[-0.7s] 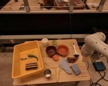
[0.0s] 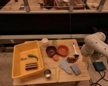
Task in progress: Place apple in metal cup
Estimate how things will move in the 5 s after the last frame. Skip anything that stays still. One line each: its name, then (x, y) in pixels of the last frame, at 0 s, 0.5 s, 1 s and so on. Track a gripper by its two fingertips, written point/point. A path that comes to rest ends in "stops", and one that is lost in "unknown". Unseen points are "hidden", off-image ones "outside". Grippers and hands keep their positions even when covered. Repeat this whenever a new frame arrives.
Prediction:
robot's right gripper: (83, 61)/(81, 51) (83, 61)/(81, 51) (83, 61)/(81, 51) (83, 60)/(80, 51) (72, 54)/(70, 45) (70, 53)/(68, 44) (66, 54)/(65, 45) (59, 56)/(60, 47) (57, 59)/(58, 51) (56, 60)/(57, 52) (54, 61)/(55, 53)

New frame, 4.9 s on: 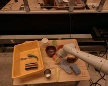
red apple: (56, 58) (56, 58) (56, 58) (54, 59) (50, 61) (49, 61) (48, 65) (47, 69) (47, 71) (47, 72) (47, 72)
robot's right gripper: (55, 61)/(55, 53) (53, 61)/(54, 55) (54, 59)/(54, 57) (55, 58)/(55, 55) (51, 63)/(49, 56) (49, 64)/(47, 58) (48, 68)/(45, 62) (48, 72)/(45, 66) (47, 74)/(44, 68) (48, 74)/(45, 69) (49, 78)/(44, 66)

